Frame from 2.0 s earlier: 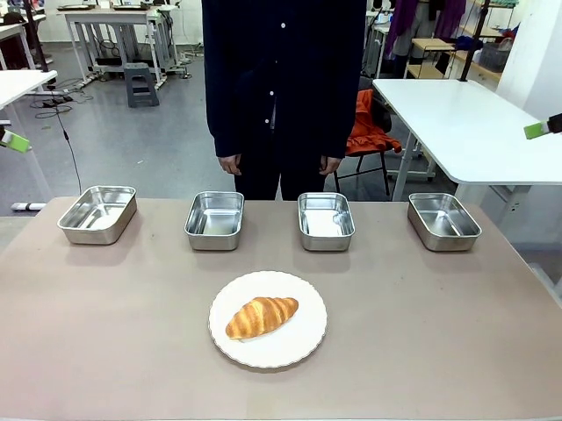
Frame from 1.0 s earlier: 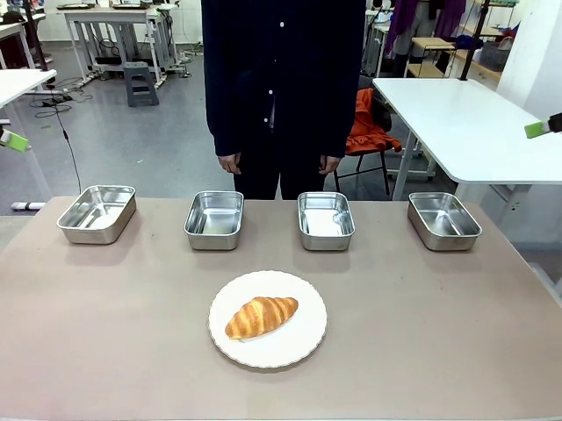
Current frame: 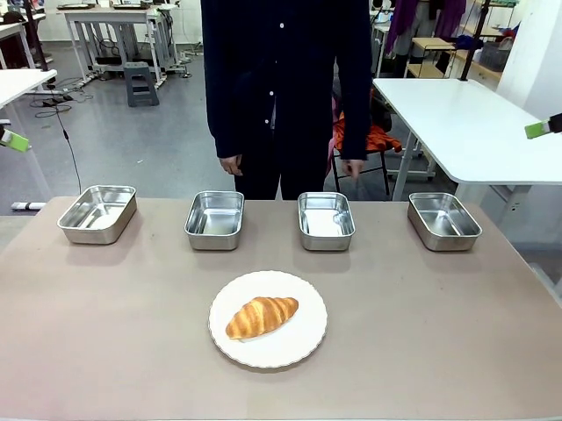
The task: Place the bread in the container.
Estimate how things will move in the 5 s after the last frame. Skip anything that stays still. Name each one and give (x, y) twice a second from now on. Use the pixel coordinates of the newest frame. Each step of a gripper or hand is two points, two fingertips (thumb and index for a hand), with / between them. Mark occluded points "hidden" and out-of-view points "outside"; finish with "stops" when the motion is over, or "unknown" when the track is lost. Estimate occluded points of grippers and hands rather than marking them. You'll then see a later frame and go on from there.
hand on the left: (239, 165)/(241, 175) (242, 164)/(244, 175) (251, 163)/(253, 173) (262, 166)/(263, 176) (264, 167)/(265, 177) (250, 165)/(252, 175) (236, 166)/(238, 175) stops
hand on the right: (345, 171)/(356, 182) (396, 171)/(421, 182) (402, 180)/(427, 190) (404, 184)/(429, 192) (405, 186)/(430, 193) (403, 183)/(430, 193) stops
robot's right gripper: (549, 127)/(527, 132) (549, 127)/(527, 132) (549, 127)/(527, 132) (549, 127)/(527, 132) (549, 127)/(527, 132) (520, 103)/(498, 114) (413, 138)/(406, 165) (367, 255)/(384, 296) (366, 254)/(383, 295) (295, 258)/(309, 298) (248, 294)/(266, 335)

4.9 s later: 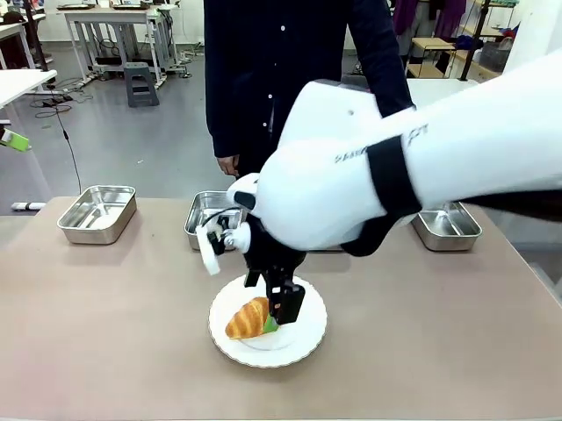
golden croissant: (261, 318) (261, 318) (261, 318) (261, 318) (261, 318) (261, 318) (259, 316) (283, 227) (333, 147) (400, 149) (411, 154)
robot's right gripper: (251, 288)/(268, 329) (241, 301)/(262, 341) (247, 299)/(267, 336) (249, 299)/(268, 336) (249, 300)/(269, 335) (253, 306)/(266, 331) (254, 308)/(264, 328) (263, 250)/(269, 269) (344, 138)/(341, 153) (416, 152)/(400, 160) (420, 157)/(403, 164)

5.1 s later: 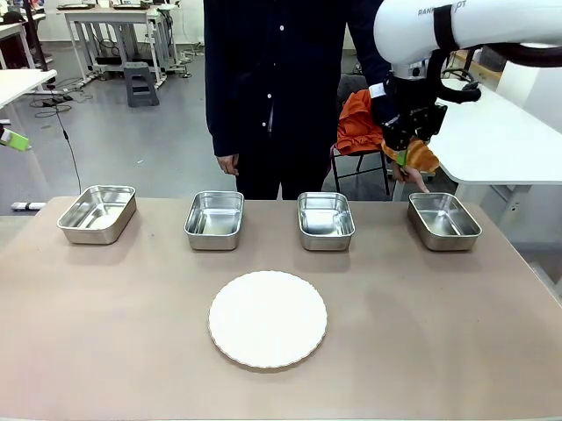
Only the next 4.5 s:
golden croissant: (411, 154) (429, 172) (447, 190) (452, 204) (451, 206) (445, 211) (438, 217) stops
hand on the right: (401, 182)/(429, 193) (401, 182)/(429, 193) (401, 182)/(429, 193) (401, 182)/(427, 193) (401, 182)/(425, 192) (401, 182)/(425, 191) (401, 182)/(425, 190) (379, 179)/(403, 185) (326, 171)/(326, 177) (322, 170)/(323, 179)
robot's right gripper: (422, 158)/(404, 164) (455, 165)/(435, 167) (455, 192)/(437, 193) (457, 209)/(437, 210) (461, 205)/(434, 206) (468, 204)/(432, 205) (468, 205)/(432, 206) (468, 205)/(432, 206) (481, 187)/(440, 186) (502, 218)/(455, 215)

